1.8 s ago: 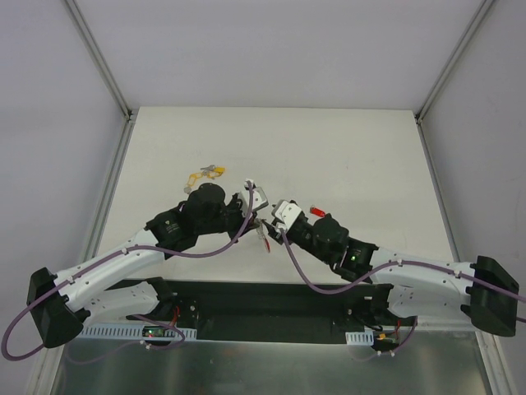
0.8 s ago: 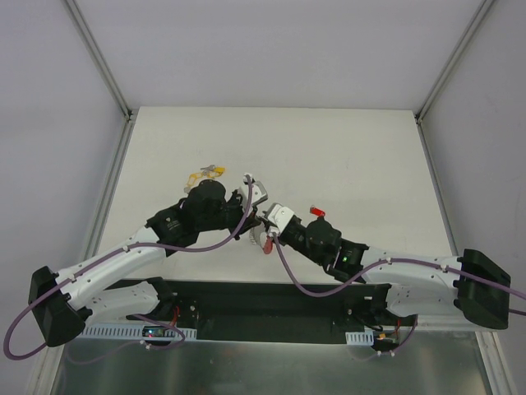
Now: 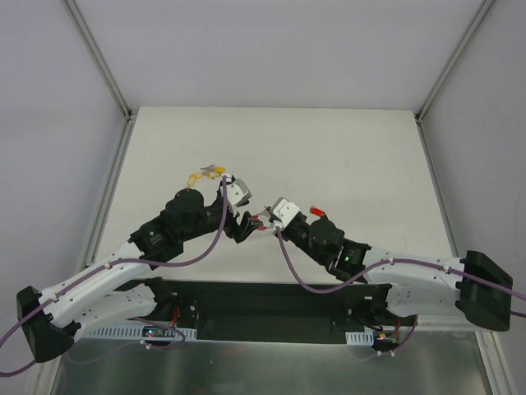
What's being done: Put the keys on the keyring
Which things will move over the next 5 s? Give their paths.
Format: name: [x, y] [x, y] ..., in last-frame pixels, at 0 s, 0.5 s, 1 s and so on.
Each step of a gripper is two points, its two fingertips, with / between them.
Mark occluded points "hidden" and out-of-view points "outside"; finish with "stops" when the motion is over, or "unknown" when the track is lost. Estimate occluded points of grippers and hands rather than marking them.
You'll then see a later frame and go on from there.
metal keyring holder with red handle: [263, 221] [267, 233] [267, 237] [268, 237] [269, 237] [268, 236] [267, 237] [270, 232] [272, 230] [270, 230] [271, 244]
robot's left gripper: [250, 202]/[263, 221] [252, 200]/[263, 219] [261, 211]/[267, 226] [264, 216]/[266, 222] [266, 219]/[269, 226] [268, 224]/[269, 226] [267, 223]/[268, 223] [266, 219]/[267, 221] [264, 214]/[266, 221] [263, 211]/[268, 225] [267, 225]/[268, 235]
robot's right gripper: [267, 207]/[268, 207] [272, 210]/[272, 210] [270, 222]/[270, 222] [270, 225]/[270, 225] [270, 224]/[270, 224] [269, 223]/[269, 223] [270, 219]/[270, 219] [270, 216]/[271, 216] [274, 212]/[274, 212] [272, 218]/[272, 218] [271, 231]/[272, 231]

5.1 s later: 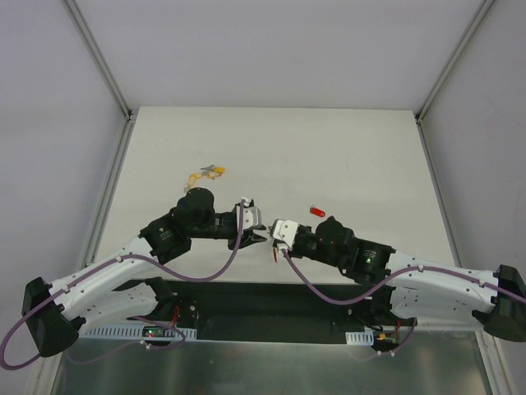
metal keyring holder with red handle: [273, 244] [271, 246] [267, 252] [270, 251] [267, 251] [265, 252] [266, 253] [264, 244] [262, 236] [259, 230] [259, 230]
robot's left gripper: [267, 229]/[268, 238] [268, 236]/[268, 243] [266, 233]/[267, 240] [268, 235]/[268, 242] [269, 239]/[269, 242] [269, 239]/[269, 242] [268, 242]/[268, 243] [266, 235]/[266, 235] [265, 227]/[265, 227] [258, 218]/[258, 218] [257, 217]/[257, 218]
robot's right gripper: [271, 233]/[271, 233] [271, 236]/[271, 236] [270, 239]/[270, 238] [269, 238]/[269, 238] [269, 239]/[269, 239] [269, 241]/[269, 240] [269, 242]/[269, 242] [278, 232]/[288, 209] [314, 207]/[332, 199] [321, 206]/[328, 205] [316, 197]/[322, 198]

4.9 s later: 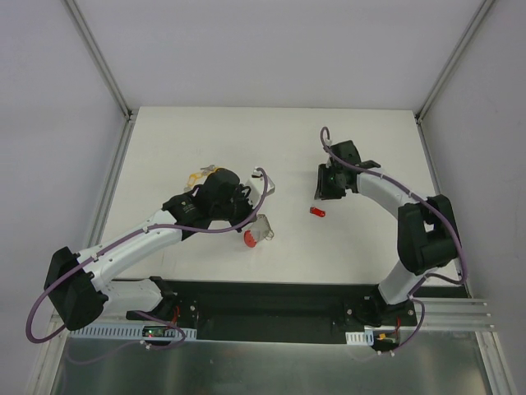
metal keyring holder with red handle: [259, 230] [259, 230] [259, 230] [259, 230] [259, 230] [254, 230] [257, 233] [261, 241] [264, 248] stops
key with red tag: [316, 211] [316, 211] [316, 211] [316, 211] [316, 212] [304, 214] [292, 218] [282, 226] [274, 233] stops
robot's left gripper: [257, 217]/[257, 218] [257, 218]/[257, 218] [257, 218]/[257, 218] [257, 218]/[257, 218] [257, 218]/[257, 218] [255, 219]/[255, 220] [256, 221]/[256, 222] [261, 230]/[261, 231] [265, 238]/[265, 238] [263, 230]/[263, 231] [265, 232]/[265, 232]
robot's right gripper: [316, 197]/[322, 197] [315, 200]/[319, 201] [313, 202]/[317, 202] [314, 205]/[316, 205] [314, 204]/[314, 204] [304, 202]/[304, 202] [290, 211]/[290, 211] [276, 219]/[276, 219] [273, 226]/[273, 226] stops

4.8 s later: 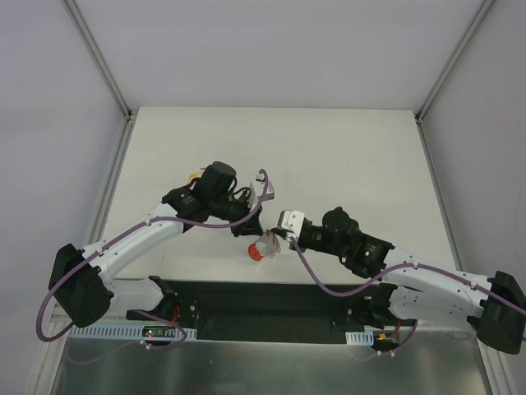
metal keyring holder with red handle: [264, 246] [264, 245] [264, 246] [267, 246] [262, 242] [246, 227] [242, 222] stops
key with red tag: [273, 235] [273, 235] [273, 235] [271, 235] hidden hidden [301, 241] [294, 236] hidden hidden hidden
robot's left gripper: [264, 231]/[265, 232] [265, 232]/[265, 232] [265, 233]/[265, 233] [266, 234]/[266, 234] [260, 226]/[260, 227] [244, 214]/[244, 215] [238, 209]/[238, 209] stops
robot's right gripper: [271, 230]/[272, 230] [271, 229]/[271, 229] [271, 228]/[271, 228] [269, 230]/[269, 230] [284, 226]/[285, 226] [309, 239]/[309, 239] [293, 227]/[293, 227] [285, 223]/[285, 223] [285, 223]/[285, 223] [284, 222]/[285, 222] [282, 226]/[285, 222]

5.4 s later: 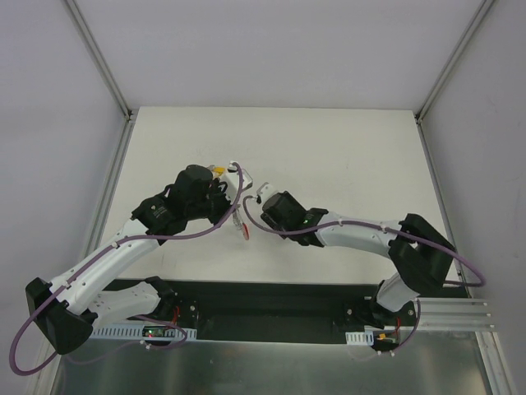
metal keyring holder with red handle: [241, 223] [242, 222] [239, 223] [239, 223] [240, 224] [243, 226] [253, 240] [261, 249] stops
key with red tag: hidden [289, 233] [289, 233] [289, 233] [290, 232] [291, 229] [283, 223] [271, 234] [268, 238] stops
robot's left gripper: [236, 208]/[236, 208] [236, 208]/[236, 208] [236, 208]/[236, 208] [236, 208]/[236, 208] [236, 208]/[236, 209] [239, 211]/[239, 211] [251, 225]/[251, 225] [260, 237]/[260, 237] stops
robot's right gripper: [283, 223]/[295, 211] [284, 222]/[300, 211] [283, 230]/[289, 226] [282, 227]/[285, 226] [283, 226]/[283, 226] [288, 223]/[288, 223] [282, 216]/[282, 216] [271, 230]/[271, 229] [269, 236]/[270, 235] stops

